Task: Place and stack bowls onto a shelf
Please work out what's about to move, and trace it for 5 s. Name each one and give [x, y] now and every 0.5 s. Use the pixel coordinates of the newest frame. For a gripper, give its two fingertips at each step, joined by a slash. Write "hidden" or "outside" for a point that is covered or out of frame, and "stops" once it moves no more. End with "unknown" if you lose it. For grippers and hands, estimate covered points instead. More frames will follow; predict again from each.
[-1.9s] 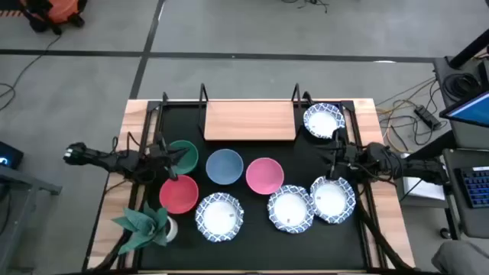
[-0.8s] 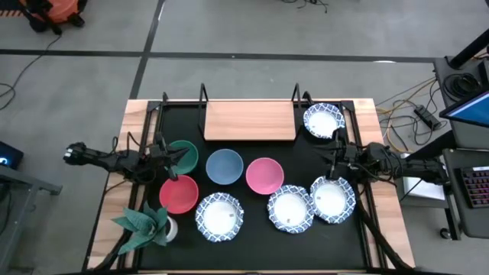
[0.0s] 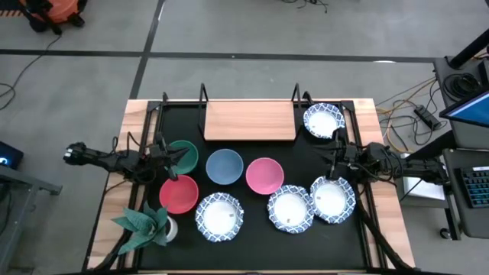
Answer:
left gripper: [189, 150]/[189, 148] [189, 150]/[189, 148] [189, 150]/[189, 148] [189, 150]/[189, 148] [189, 150]/[189, 148] [189, 149]/[189, 146] [184, 144]/[184, 142] [183, 140]/[182, 138] [188, 140]/[187, 137] [196, 142]/[195, 140] [203, 144]/[202, 142]
right gripper: [314, 146]/[318, 155] [314, 146]/[318, 155] [314, 146]/[318, 155] [314, 146]/[318, 155] [314, 146]/[318, 155] [316, 143]/[317, 150] [306, 138]/[307, 142] [296, 134]/[296, 138] [291, 138]/[291, 144] [292, 157]/[294, 164] [293, 176]/[296, 185]

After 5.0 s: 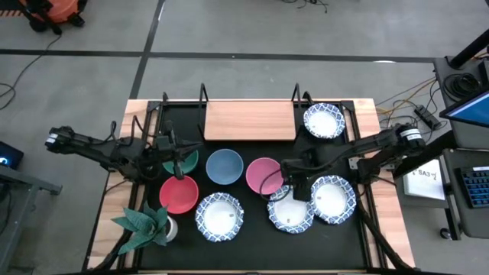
blue patterned white plate: [290, 209] [290, 209] [288, 209] [286, 218] [261, 162] [253, 112] [254, 117] stops
right gripper: [293, 176]/[296, 185] [295, 184]/[296, 193] [296, 188]/[296, 192] [295, 195]/[295, 198] [275, 144]/[276, 147] [269, 101]/[270, 104] [270, 108]/[271, 110] [269, 108]/[270, 112] [270, 111]/[273, 115] [267, 117]/[272, 122] [267, 121]/[270, 126]

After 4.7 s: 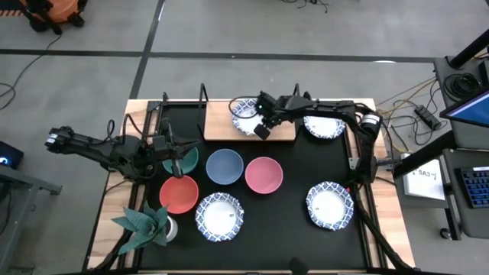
blue patterned white plate: [251, 117] [252, 116] [252, 116] [251, 115] [243, 115] [234, 115] [227, 115] stops
left gripper: [200, 142]/[199, 140] [200, 142]/[200, 140] [201, 142]/[200, 140] [201, 142]/[200, 140] [201, 142]/[200, 140] [202, 143]/[201, 140] [202, 144]/[202, 142] [206, 153]/[209, 148] [209, 161]/[215, 154] [204, 161]/[214, 156] [206, 162]/[214, 160]
right gripper: [266, 120]/[270, 125] [267, 122]/[271, 126] [268, 123]/[272, 126] [267, 124]/[271, 126] [259, 120]/[263, 124] [252, 117]/[255, 121] [249, 116]/[252, 122] [268, 128]/[269, 136] [287, 140]/[285, 149] [292, 142]/[290, 152] [293, 143]/[290, 153]

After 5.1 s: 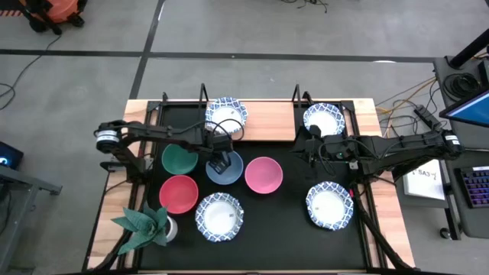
blue bowl: [225, 167] [238, 151] [251, 135] [264, 119] [271, 116] stops
left gripper: [207, 163]/[214, 160] [221, 148]/[226, 146] [234, 133]/[238, 131] [248, 118]/[251, 117] [256, 115]/[259, 113] [259, 114]/[262, 112] [258, 114]/[262, 111] [254, 113]/[262, 108] [249, 122]/[257, 117] [239, 150]/[245, 142] [224, 165]/[226, 154]
right gripper: [293, 143]/[290, 153] [294, 143]/[291, 154] [295, 144]/[292, 154] [296, 144]/[293, 155] [296, 144]/[293, 155] [296, 144]/[293, 155] [296, 144]/[293, 155] [296, 144]/[293, 155] [297, 147]/[294, 158] [296, 151]/[293, 161] [287, 154]/[287, 163]

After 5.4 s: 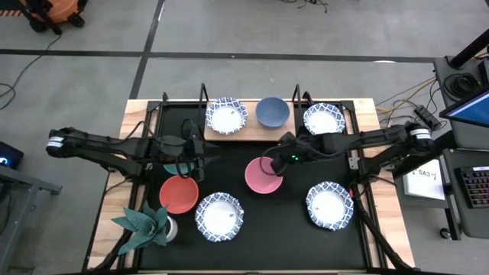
pink bowl: [264, 175] [264, 175] [264, 175] [261, 176] [258, 168] [263, 143] [268, 119] [271, 106] [271, 109] stops
right gripper: [276, 158]/[280, 167] [271, 164]/[279, 170] [273, 168]/[281, 171] [272, 169]/[276, 170] [270, 159]/[273, 161] [276, 135]/[279, 136] [281, 110]/[284, 112] [284, 97]/[287, 98] [283, 100]/[287, 101] [279, 94]/[286, 98] [274, 95]/[281, 101]

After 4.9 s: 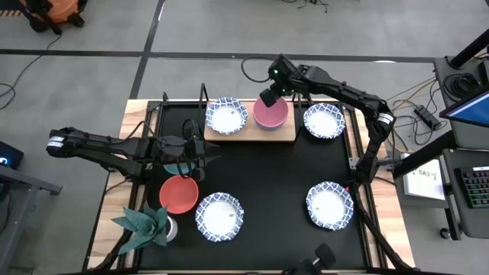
left gripper: [222, 157]/[221, 146] [222, 157]/[221, 146] [222, 157]/[221, 146] [222, 157]/[221, 146] [220, 150]/[217, 139] [214, 162]/[218, 151] [211, 170]/[219, 160] [205, 194]/[212, 186] [204, 205]/[211, 197] [206, 207]/[210, 201] [207, 206]/[209, 203]
right gripper: [274, 95]/[282, 100] [271, 99]/[279, 104] [273, 103]/[280, 108] [269, 113]/[277, 119] [274, 137]/[277, 146] [287, 141]/[285, 152] [291, 141]/[289, 151] [292, 143]/[290, 154] stops

